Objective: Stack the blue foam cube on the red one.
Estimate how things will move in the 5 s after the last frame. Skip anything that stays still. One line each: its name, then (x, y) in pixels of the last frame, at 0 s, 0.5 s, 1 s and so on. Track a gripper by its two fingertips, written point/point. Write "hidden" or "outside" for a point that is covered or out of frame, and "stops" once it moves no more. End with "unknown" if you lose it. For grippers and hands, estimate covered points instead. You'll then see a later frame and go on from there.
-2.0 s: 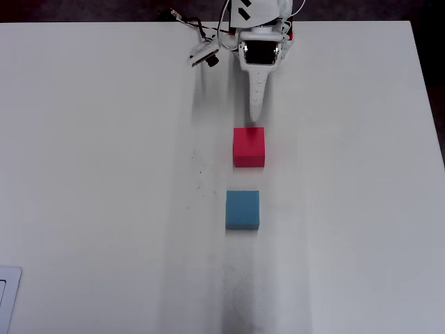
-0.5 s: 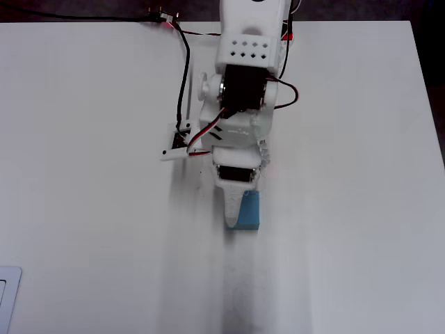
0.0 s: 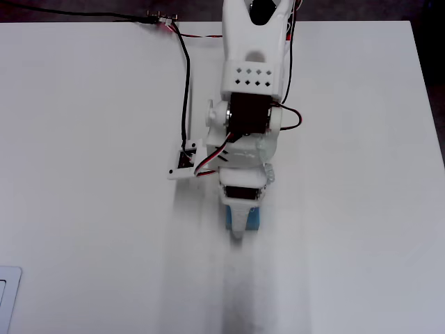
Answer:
blue foam cube: (243, 210) (243, 211) (243, 208) (253, 163) (260, 128) (257, 124) (250, 130) stops
gripper: (245, 199)/(239, 220) (248, 202)/(244, 214) (248, 199)/(245, 211) (259, 160)/(257, 171) (260, 120)/(257, 130) (257, 119)/(254, 128) (251, 124)/(248, 133) (245, 124)/(239, 138) (245, 117)/(238, 131) (250, 86)/(247, 88) (253, 89)/(253, 89)

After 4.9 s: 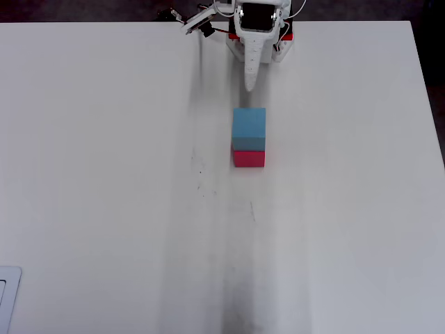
gripper: (251, 88)/(251, 88) (254, 95)/(254, 95) (256, 99)/(256, 99) (257, 99)/(257, 99) (257, 101)/(257, 101) stops

